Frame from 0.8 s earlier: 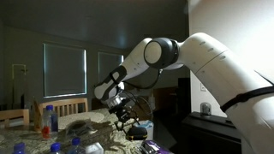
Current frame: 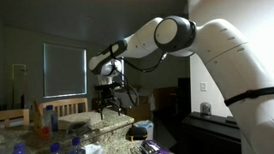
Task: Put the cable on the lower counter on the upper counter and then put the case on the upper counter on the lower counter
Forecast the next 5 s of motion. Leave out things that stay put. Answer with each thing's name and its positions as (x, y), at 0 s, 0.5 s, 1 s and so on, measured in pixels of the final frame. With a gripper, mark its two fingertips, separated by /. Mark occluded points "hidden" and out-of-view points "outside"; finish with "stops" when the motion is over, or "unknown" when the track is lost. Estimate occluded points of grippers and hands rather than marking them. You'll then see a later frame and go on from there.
black zippered case with yellow trim: (137, 133) (137, 133) (137, 133) (137, 133) (137, 133) (137, 133) (136, 134) (136, 134) (134, 134) (127, 137) (120, 140)
gripper: (119, 116)/(104, 120) (113, 111)/(98, 112) (128, 106)/(116, 105) (144, 104)/(134, 103) (157, 116)/(149, 115) (160, 120)/(153, 119) (157, 127)/(150, 126) (154, 129)/(146, 129) (154, 130)/(146, 130) (146, 132)/(138, 131) (138, 135)/(130, 134)

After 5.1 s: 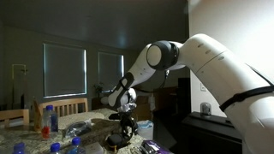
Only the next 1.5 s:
gripper: (136, 135)/(128, 134) (129, 126)/(120, 124) (124, 108)/(114, 106) (111, 100)/(97, 100)

